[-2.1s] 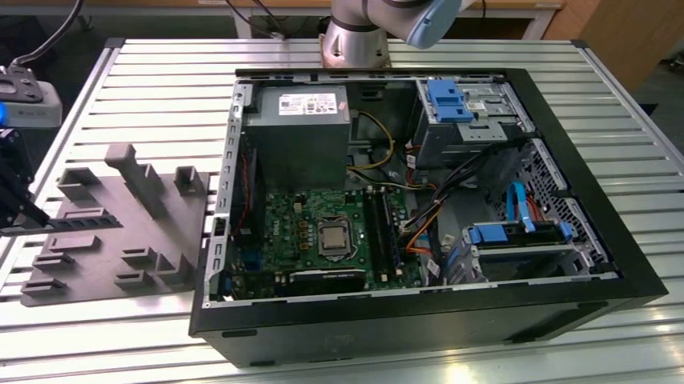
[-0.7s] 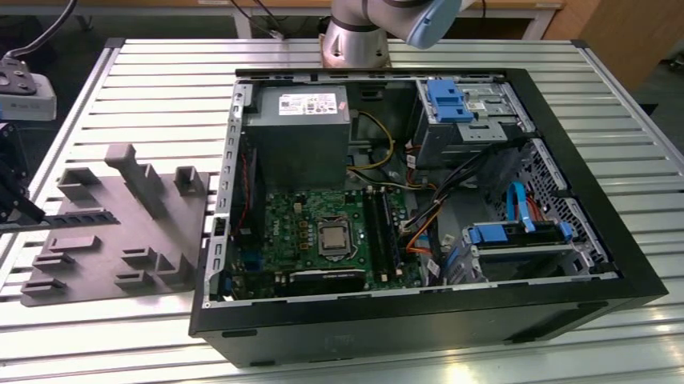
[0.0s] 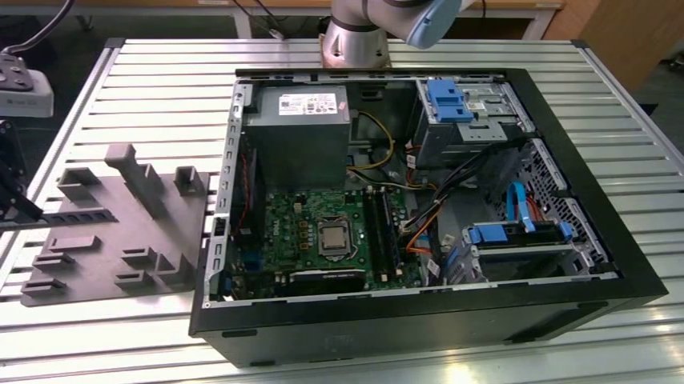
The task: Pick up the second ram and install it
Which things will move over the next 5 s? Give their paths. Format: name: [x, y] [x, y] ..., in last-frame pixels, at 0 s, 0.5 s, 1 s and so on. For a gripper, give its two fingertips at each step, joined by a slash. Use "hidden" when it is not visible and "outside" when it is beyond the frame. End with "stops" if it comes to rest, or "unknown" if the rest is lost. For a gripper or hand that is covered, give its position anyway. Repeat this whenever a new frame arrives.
RAM stick: [55, 220] [53, 218] [52, 217] [50, 215] [49, 214] [47, 212] [45, 210] [43, 208] [41, 206] [39, 203] [37, 201]
gripper: [33, 223]/[32, 225] [31, 222]/[30, 223] [29, 220]/[28, 221] [27, 219]/[27, 220] [25, 218]/[25, 219] [23, 216]/[23, 217] [21, 214]/[20, 215] [18, 212]/[18, 213] [15, 210]/[15, 211] [13, 208]/[12, 209] [11, 206]/[10, 207]

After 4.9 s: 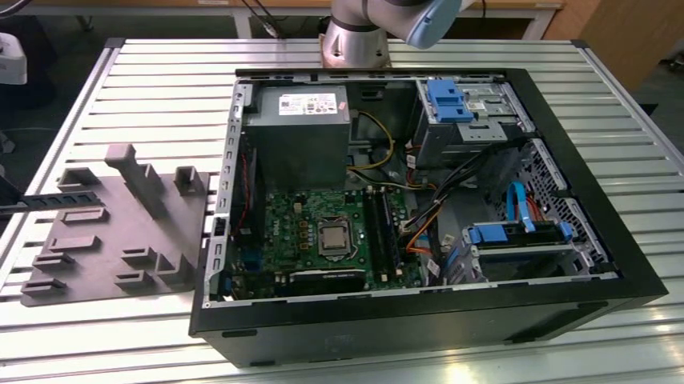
RAM stick: [37, 202] [35, 199] [33, 197] [31, 195] [29, 193] [27, 190] [25, 188] [22, 185] [20, 183] [18, 180] [15, 178]
gripper: [11, 206]/[10, 208] [8, 204]/[8, 206] [6, 202]/[5, 203] [3, 200]/[3, 201] [0, 197]/outside outside outside outside outside outside outside

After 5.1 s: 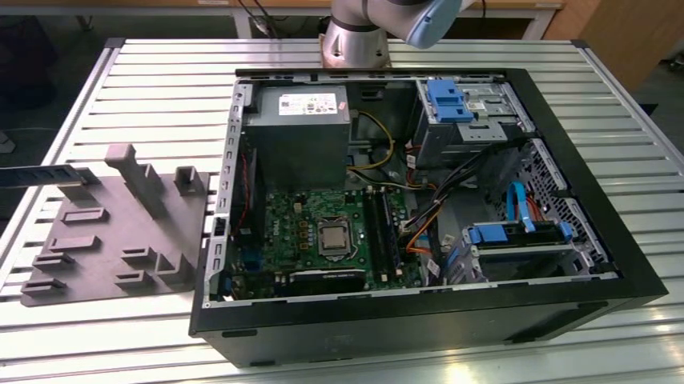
RAM stick: [15, 177] [12, 174] [10, 172] [7, 169] [5, 165] [3, 163] stops

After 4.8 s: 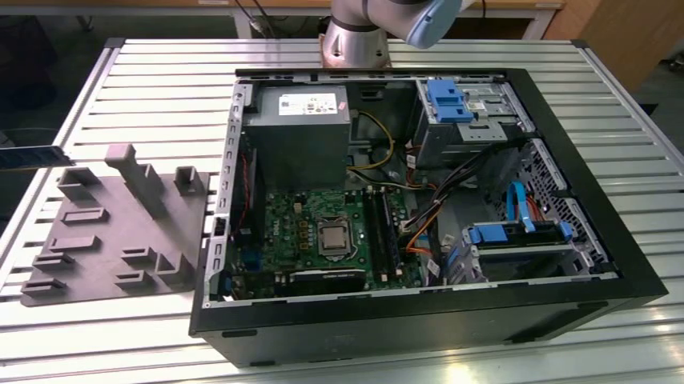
RAM stick: [3, 158] [6, 158] [8, 158] [10, 158] [12, 158] [15, 158] [16, 158] stops

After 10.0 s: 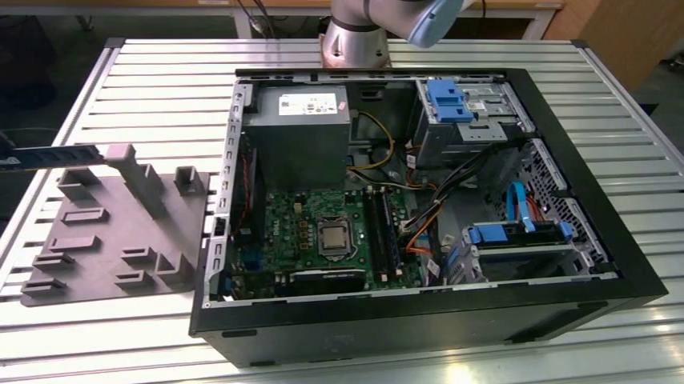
RAM stick: [34, 158] [36, 158] [38, 158] [41, 158] [44, 158] [46, 158] [49, 158] [51, 158] [55, 158] stops
gripper: outside [2, 162]/[2, 164] [4, 162]/[4, 163] [7, 162]/[6, 163] [10, 162]/[9, 163] [13, 162]/[12, 163] [16, 162]/[15, 163] [19, 162]/[18, 163] [22, 161]/[21, 163] stops

